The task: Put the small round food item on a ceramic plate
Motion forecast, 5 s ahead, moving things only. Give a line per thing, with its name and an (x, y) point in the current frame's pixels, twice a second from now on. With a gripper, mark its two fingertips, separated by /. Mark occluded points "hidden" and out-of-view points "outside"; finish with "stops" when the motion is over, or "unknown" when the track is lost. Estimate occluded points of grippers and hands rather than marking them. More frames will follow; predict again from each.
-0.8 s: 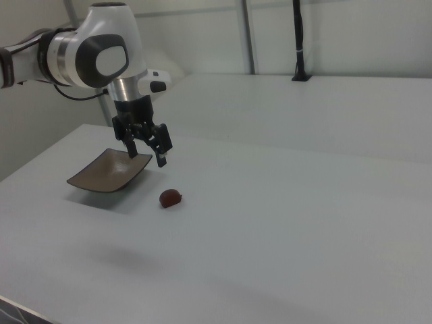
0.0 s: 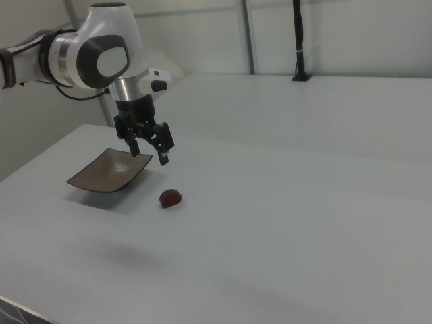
small round reddish-brown food item: (170, 198) (170, 198) (170, 198) (170, 198) (170, 198) (170, 196) (170, 191) (160, 184) (137, 175) (113, 167) (112, 166)
gripper: (166, 164)/(140, 156) (178, 159)/(159, 146) (173, 176)/(160, 160) (183, 202)/(174, 187) (184, 202)/(175, 188) (175, 203)/(170, 195) (176, 200)/(172, 195) (169, 181)/(166, 175) (137, 164)/(134, 156) (126, 170)/(116, 155) (123, 178)/(108, 169)

